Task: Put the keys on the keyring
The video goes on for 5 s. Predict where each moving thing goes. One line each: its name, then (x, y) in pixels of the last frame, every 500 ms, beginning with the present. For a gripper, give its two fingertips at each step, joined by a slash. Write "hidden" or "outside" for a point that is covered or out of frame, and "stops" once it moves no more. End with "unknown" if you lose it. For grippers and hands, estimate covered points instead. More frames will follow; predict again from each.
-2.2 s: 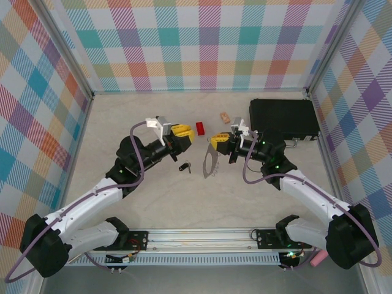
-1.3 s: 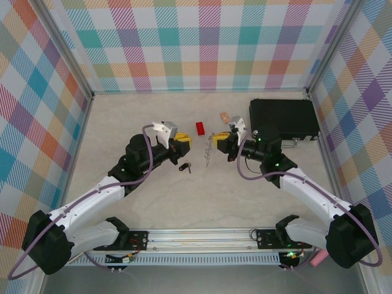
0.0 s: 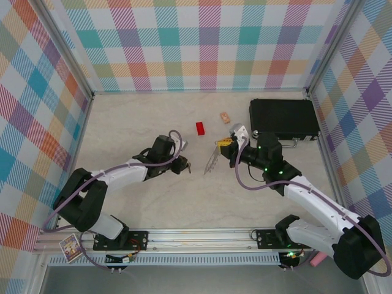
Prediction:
key with black tag: (186, 167) (186, 167) (186, 167) (186, 167) (186, 167) (186, 167) (186, 167) (186, 167) (192, 156) (193, 145) (202, 140)
robot's left gripper: (182, 160)/(184, 161) (185, 154)/(189, 154) (182, 159)/(186, 158) (184, 161)/(188, 161) (186, 162)/(188, 162) (188, 162)/(191, 162) (189, 163)/(190, 163) (190, 163)/(190, 163) (189, 153)/(189, 153) (192, 139)/(192, 139) (202, 135)/(202, 135)

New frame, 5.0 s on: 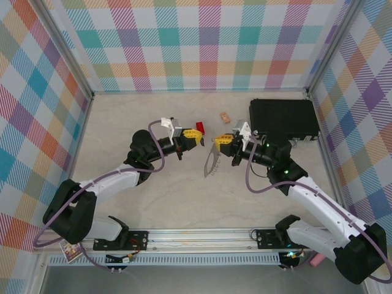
robot's left gripper: (201, 135)/(201, 135) (204, 139)/(204, 139) stops

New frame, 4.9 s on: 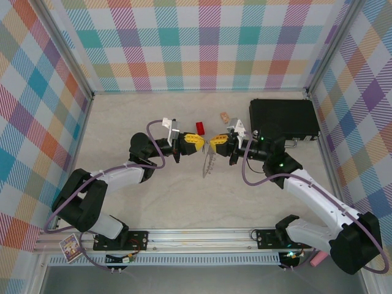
metal keyring plate with small rings: (209, 160) (209, 160) (206, 161) (207, 159) (209, 159) (207, 154) (208, 155) (212, 156) (204, 164) (196, 171) (192, 175)
key with black tag: (204, 146) (203, 146) (204, 147) (203, 147) (204, 148) (204, 145) (204, 145) (204, 147) (197, 153) (190, 159) (186, 163)
robot's left gripper: (204, 141)/(204, 142) (204, 141)/(204, 142) (205, 142)/(205, 142) (204, 140)/(204, 143) (203, 139)/(204, 145) (204, 133)/(205, 139) (207, 135)/(207, 137) (208, 137)/(208, 137) (200, 140)/(200, 140) (188, 158)/(188, 158) (186, 161)/(186, 161)
robot's right gripper: (210, 142)/(210, 142) (209, 143)/(209, 143) (208, 144)/(208, 144) (209, 140)/(209, 140) (209, 138)/(209, 138) (209, 135)/(209, 135) (209, 136)/(209, 136) (208, 138)/(209, 136) (212, 144)/(216, 138) (199, 149)/(200, 142) (192, 162)/(193, 156)

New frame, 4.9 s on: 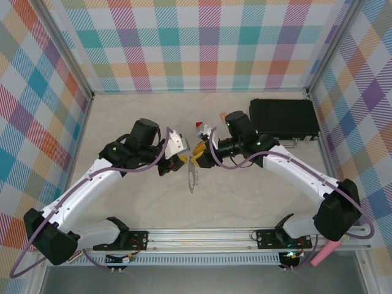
metal keyring plate with small rings: (193, 174) (189, 178) (189, 175) (192, 171) (195, 167) (196, 165) (197, 162) stops
key with black tag: (186, 162) (186, 164) (186, 164) (189, 159) (191, 155) (193, 154) (195, 152) stops
robot's left gripper: (186, 161)/(186, 161) (187, 161)/(187, 161) (187, 162)/(187, 162) (188, 159)/(189, 163) (190, 151)/(192, 156) (192, 153)/(192, 153) (195, 150)/(195, 150) (196, 152)/(198, 159) (191, 135)/(194, 141) (198, 138)/(200, 142) (197, 139)/(199, 143)
robot's right gripper: (192, 161)/(193, 155) (189, 165)/(190, 159) (190, 163)/(190, 163) (194, 160)/(194, 160) (195, 153)/(195, 153) (196, 152)/(196, 152) (199, 147)/(199, 147) (201, 143)/(201, 143) stops

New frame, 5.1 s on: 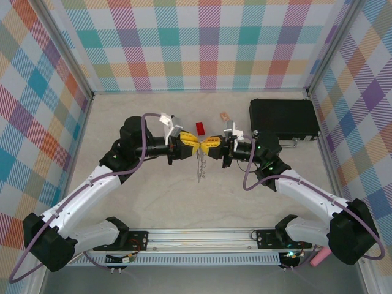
metal keyring plate with small rings: (201, 163) (200, 164) (201, 162) (197, 164) (191, 168) (191, 171) (193, 174) (191, 172) (198, 167) (195, 165) (198, 161)
key with black tag: (198, 153) (197, 153) (198, 151) (193, 153) (187, 158) (186, 160) (186, 162) (187, 161) (193, 154) stops
robot's left gripper: (197, 140)/(199, 144) (198, 140)/(199, 145) (199, 143)/(199, 143) (194, 146)/(194, 146) (188, 153)/(188, 153) (187, 155)/(187, 155) (188, 158)/(188, 158) (188, 154)/(189, 158) (189, 148)/(192, 155) (193, 147)/(195, 155) (197, 153)/(197, 154)
robot's right gripper: (202, 144)/(202, 144) (201, 145)/(202, 145) (202, 144)/(202, 144) (203, 142)/(204, 138) (197, 150)/(198, 146) (191, 161)/(192, 157) (190, 160)/(191, 159) (191, 159)/(191, 159) (197, 147)/(197, 147) stops

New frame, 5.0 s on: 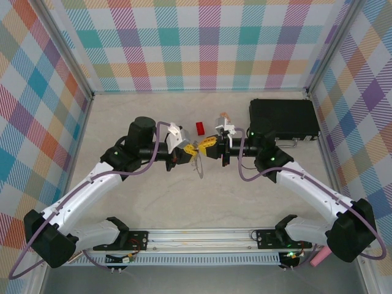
metal keyring plate with small rings: (198, 161) (204, 164) (199, 164) (200, 164) (200, 164) (199, 164) (198, 166) (197, 168) (196, 170) stops
key with black tag: (195, 153) (200, 154) (201, 152) (200, 151) (200, 151) (199, 151) (197, 154) (195, 157) (193, 160) (193, 162) (192, 163)
robot's left gripper: (197, 153)/(197, 153) (201, 156)/(201, 156) (201, 149)/(203, 155) (200, 137)/(201, 141) (200, 138)/(202, 143) (202, 141)/(202, 142) (202, 144)/(202, 144) (198, 146)/(198, 146) (194, 153)/(194, 153) stops
robot's right gripper: (199, 147)/(199, 147) (202, 146)/(202, 146) (204, 141)/(204, 141) (205, 141)/(205, 141) (205, 141)/(205, 141) (205, 141)/(205, 141) (205, 144)/(206, 141) (206, 148)/(208, 142) (202, 153)/(204, 146) (197, 159)/(198, 152) (196, 158)/(196, 157)

